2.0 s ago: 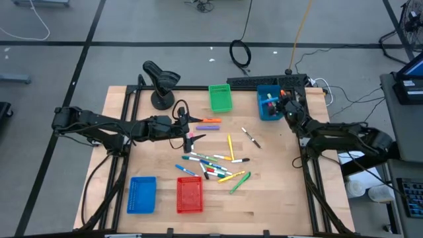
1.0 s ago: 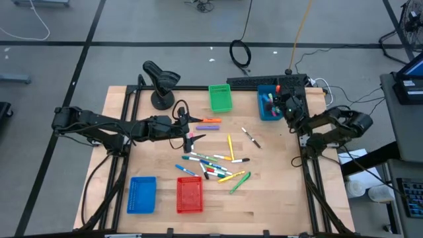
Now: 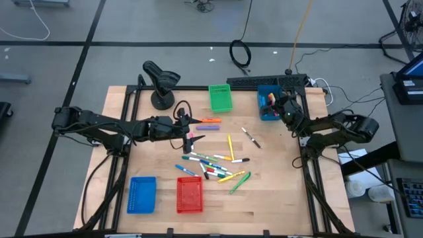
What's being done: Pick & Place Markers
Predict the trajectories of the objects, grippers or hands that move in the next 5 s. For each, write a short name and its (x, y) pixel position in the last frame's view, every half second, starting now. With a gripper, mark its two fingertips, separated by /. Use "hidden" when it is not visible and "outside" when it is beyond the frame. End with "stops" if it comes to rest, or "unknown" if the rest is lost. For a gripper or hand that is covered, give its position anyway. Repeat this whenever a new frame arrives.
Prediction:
purple highlighter: (208, 128) (208, 128) (208, 128) (208, 128) (209, 131) (210, 133) (211, 131) (213, 130) (214, 130) (216, 131) (220, 133)
robot's left gripper: (203, 121)/(205, 135) (203, 121)/(205, 135) (202, 123)/(205, 136) (202, 127)/(204, 139) (210, 126)/(210, 137) (207, 128)/(208, 138) (207, 135)/(207, 140) (210, 135)/(210, 137) (222, 131)/(221, 134) stops
robot's right gripper: (265, 93)/(271, 90) (262, 92)/(270, 87) (257, 100)/(263, 94) (257, 100)/(263, 94) (257, 100)/(263, 94) (256, 100)/(262, 94) (256, 100)/(262, 94) (256, 101)/(262, 95) (254, 105)/(258, 98) (233, 120)/(236, 112) (221, 135)/(222, 125)

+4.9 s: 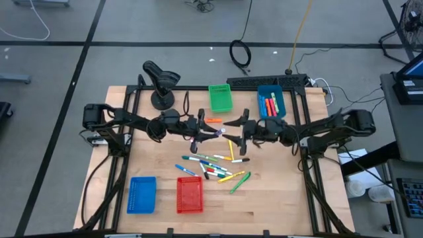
purple highlighter: (218, 133) (228, 133) (229, 132) (229, 132) (241, 123) (256, 113) (270, 103) stops
robot's left gripper: (219, 132)/(219, 135) (229, 133)/(228, 136) (229, 131)/(228, 134) (229, 131)/(228, 135) (222, 116)/(227, 133) (206, 108)/(213, 124) (201, 104)/(210, 119) (202, 105)/(210, 119) (201, 106)/(209, 121) (203, 115)/(207, 128) (203, 119)/(206, 132)
robot's right gripper: (222, 133)/(223, 124) (221, 135)/(222, 125) (222, 133)/(223, 126) (222, 132)/(222, 130) (224, 124)/(225, 122) (244, 102)/(245, 101) (268, 93)/(270, 92) (269, 93)/(274, 91) (265, 94)/(271, 91) stops

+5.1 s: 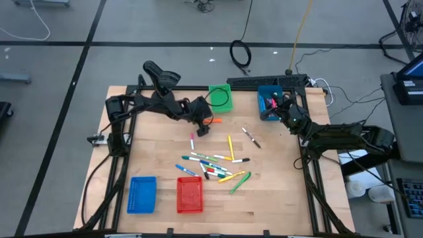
orange highlighter: (210, 120) (211, 124) (212, 126) (215, 128) (208, 126) (214, 132) (217, 135) (219, 136) (221, 138) (222, 138) (235, 124)
robot's left gripper: (203, 121)/(206, 133) (205, 129)/(206, 132) (207, 133)/(207, 135) (220, 135)/(219, 138) (211, 126)/(210, 130) (216, 133)/(215, 136) (217, 135)/(216, 138) (220, 139)/(219, 142) (221, 139)/(220, 142) (222, 131)/(222, 142) (212, 121)/(215, 136)
robot's right gripper: (263, 95)/(268, 92) (263, 95)/(268, 92) (262, 95)/(267, 92) (260, 97)/(265, 94) (246, 112)/(248, 106) (222, 138)/(222, 127) (215, 144)/(214, 133) (214, 141)/(214, 133) (214, 139)/(214, 137) (214, 139)/(214, 137) (223, 123)/(223, 121)

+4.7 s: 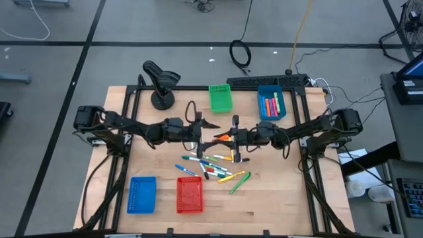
orange highlighter: (222, 138) (241, 117) (269, 102) (275, 104) stops
thin brown and white marker: (251, 138) (251, 138) (251, 138) (251, 138) (251, 138) (251, 138) (251, 138) (251, 138) (249, 139) (244, 139) (236, 136)
robot's left gripper: (221, 127)/(221, 142) (206, 114)/(211, 128) (195, 105)/(203, 116) (193, 104)/(200, 114) (193, 105)/(199, 114) (192, 105)/(200, 114) (200, 118)/(203, 128) (201, 122)/(203, 132) (201, 123)/(203, 132) (202, 122)/(204, 132) (210, 126)/(211, 135)
robot's right gripper: (214, 138)/(214, 136) (231, 113)/(232, 112) (264, 94)/(265, 93) (271, 93)/(276, 92) (270, 94)/(276, 92) (247, 111)/(249, 105) (246, 131)/(249, 125) (249, 140)/(252, 135) (250, 145)/(252, 140) (249, 140)/(250, 139) (236, 136)/(236, 135)

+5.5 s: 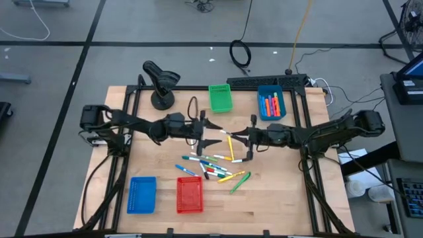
thin brown and white marker: (232, 135) (231, 137) (229, 134) (223, 116) (217, 97) hidden hidden (222, 99) (218, 100) stops
robot's left gripper: (223, 129)/(222, 141) (234, 131)/(233, 142) (234, 137)/(234, 138) (228, 119)/(228, 120) (222, 82)/(222, 83) (221, 91)/(222, 92) (223, 94)/(226, 97) (220, 83)/(223, 89) (208, 112)/(208, 117) (188, 123)/(188, 129) (185, 124)/(186, 130)
robot's right gripper: (230, 135)/(231, 135) (228, 137)/(228, 137) (228, 137)/(228, 136) (230, 132)/(232, 126) (236, 119)/(238, 113) (240, 118)/(242, 112) (240, 118)/(242, 112) (240, 118)/(242, 113) (238, 134)/(239, 128) (230, 163)/(229, 157) (215, 168)/(214, 162)

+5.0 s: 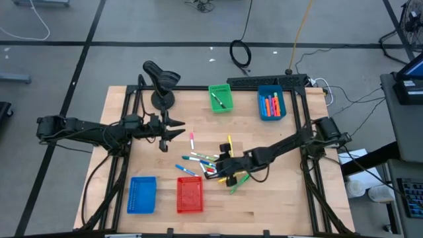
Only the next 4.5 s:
thin green and white marker: (219, 170) (219, 170) (219, 170) (219, 169) (218, 167) (221, 157) (229, 136) (231, 138) stops
robot's left gripper: (185, 124)/(186, 130) (186, 124)/(186, 130) (186, 124)/(186, 130) (186, 125)/(186, 130) (186, 125)/(186, 131) (186, 125)/(186, 131) (194, 133)/(194, 141) (226, 131)/(227, 145) (231, 131)/(231, 143) (238, 138)/(238, 139)
robot's right gripper: (215, 168)/(214, 162) (219, 167)/(219, 162) (224, 175)/(224, 170) (227, 173)/(227, 168) (231, 166)/(231, 165) (229, 157)/(229, 156) (230, 137)/(230, 136) (231, 140)/(231, 140) stops

